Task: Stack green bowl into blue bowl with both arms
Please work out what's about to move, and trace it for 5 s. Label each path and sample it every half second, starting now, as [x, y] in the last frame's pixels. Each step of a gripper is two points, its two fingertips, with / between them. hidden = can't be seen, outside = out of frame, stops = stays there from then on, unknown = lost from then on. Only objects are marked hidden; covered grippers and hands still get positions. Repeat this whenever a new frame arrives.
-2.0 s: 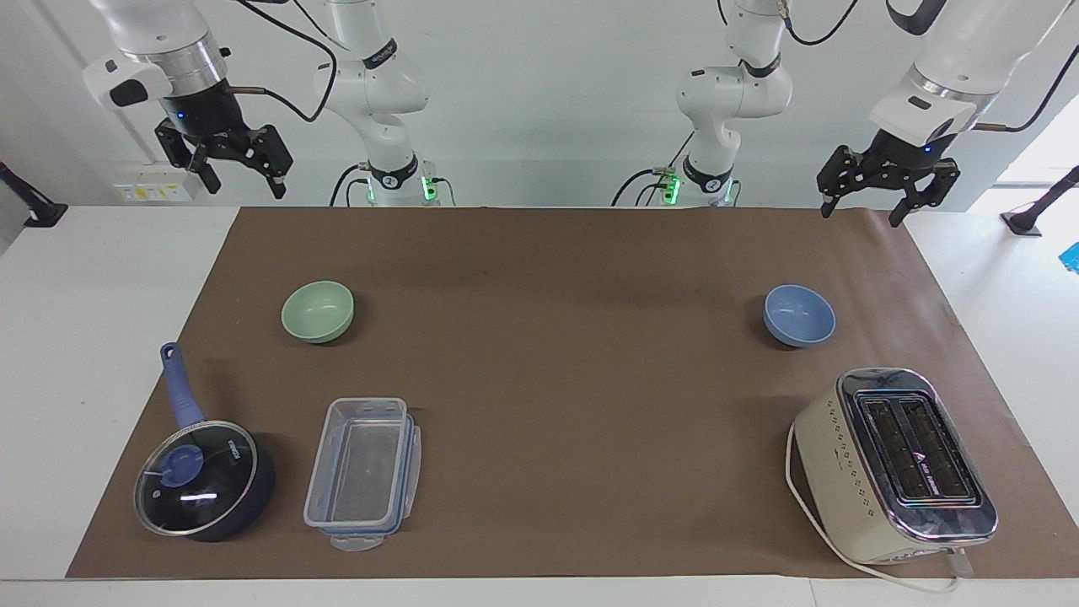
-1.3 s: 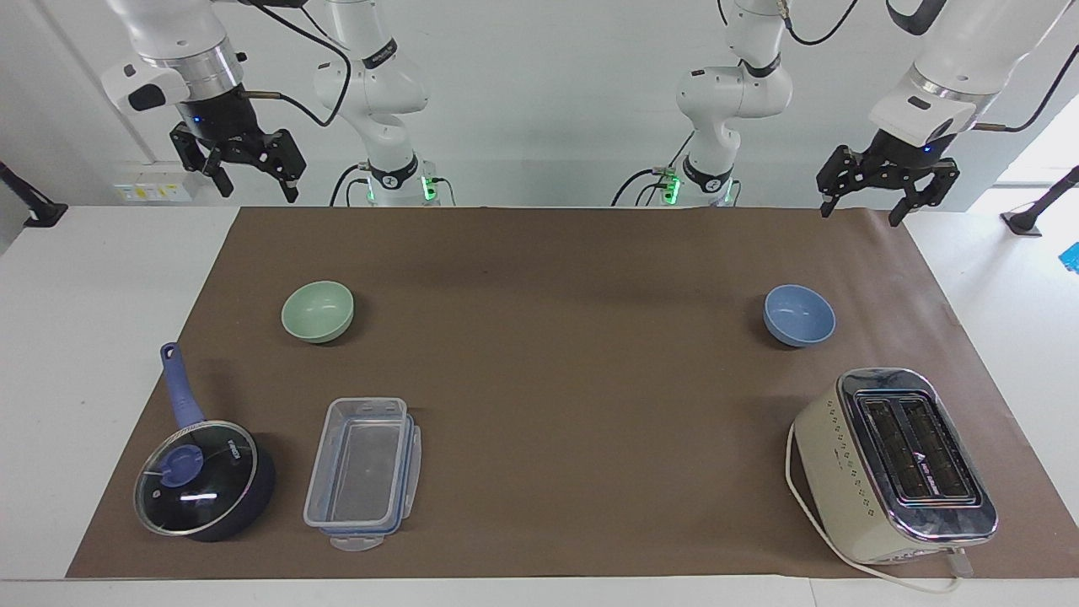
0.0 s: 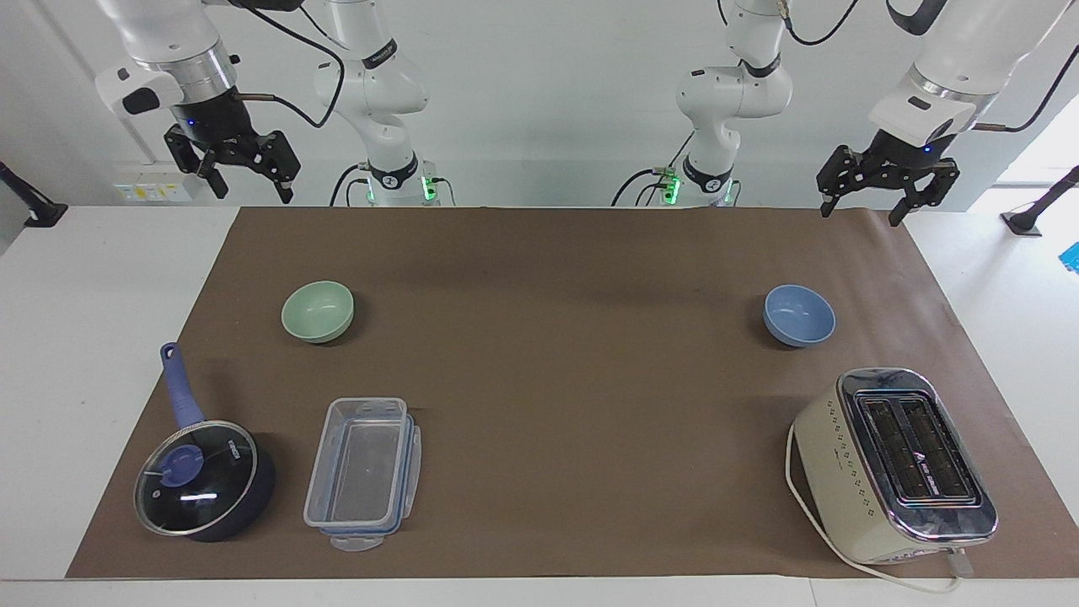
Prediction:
robot's left gripper: [829, 213]/[893, 220] [829, 213]/[892, 220] [828, 213]/[891, 220] [828, 213]/[891, 220] [828, 213]/[891, 220] [827, 212]/[891, 220] [827, 213]/[890, 220] [834, 224]/[895, 229] [845, 275]/[899, 281] [830, 305]/[877, 311] [815, 319]/[849, 323]
robot's right gripper: [226, 194]/[286, 199] [226, 194]/[286, 199] [226, 194]/[286, 199] [226, 194]/[286, 199] [222, 194]/[282, 199] [218, 194]/[278, 199] [219, 201]/[278, 205] [235, 274]/[292, 273] [239, 301]/[290, 296] [265, 312]/[312, 307] [280, 316]/[308, 313]

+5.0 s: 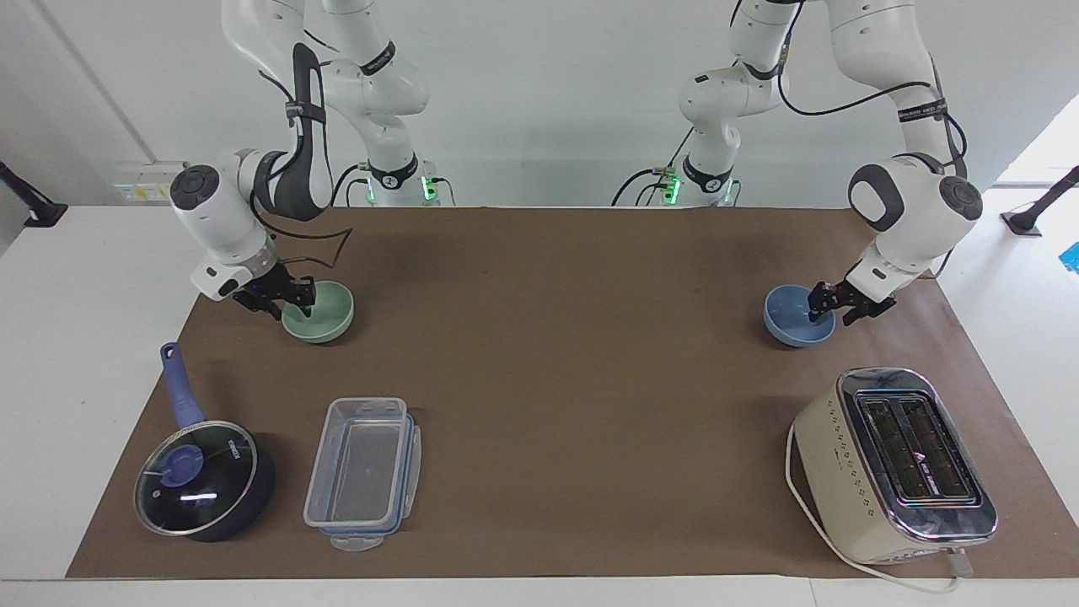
green bowl: [317, 312] [324, 310] [315, 312] [306, 308] [318, 305] [389, 305] [445, 302] [506, 300] [568, 303] [599, 297] [604, 305]
blue bowl: [799, 315] [795, 314] [760, 309] [682, 309] [653, 309] [602, 311] stops
robot's left gripper: [815, 319]/[849, 323] [825, 320]/[828, 320] [794, 316]/[796, 316] [694, 315]/[696, 315] [636, 314]/[638, 314] [631, 317]/[633, 317] [619, 315]/[647, 318] [684, 289]/[733, 296] [784, 241]/[843, 248] [825, 222]/[887, 226] [820, 215]/[880, 219]
robot's right gripper: [280, 316]/[308, 313] [290, 317]/[294, 317] [280, 314]/[282, 314] [266, 308]/[269, 308] [297, 307]/[300, 307] [352, 306]/[354, 306] [405, 302]/[407, 302] [471, 300]/[473, 300] [547, 298]/[549, 298] [571, 294]/[573, 294] [570, 299]/[572, 299]

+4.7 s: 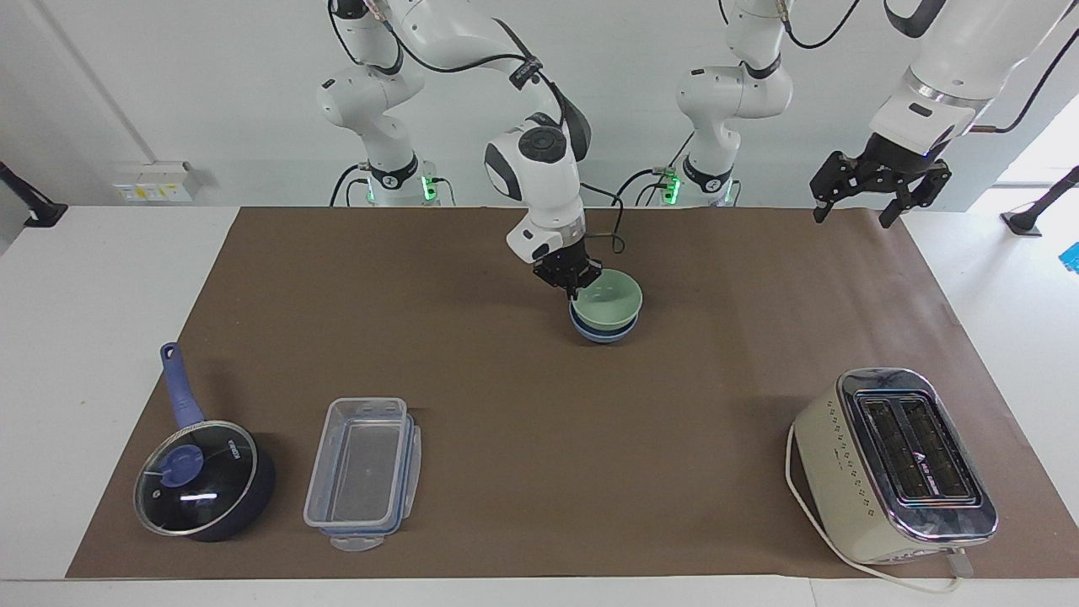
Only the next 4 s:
robot's right gripper: [571, 298]/[573, 298] [569, 300]/[572, 300] [551, 302]/[585, 303] [466, 294]/[518, 296] [365, 276]/[420, 278] [302, 239]/[359, 243] [256, 208]/[314, 214] [245, 190]/[304, 194] [232, 190]/[293, 193]

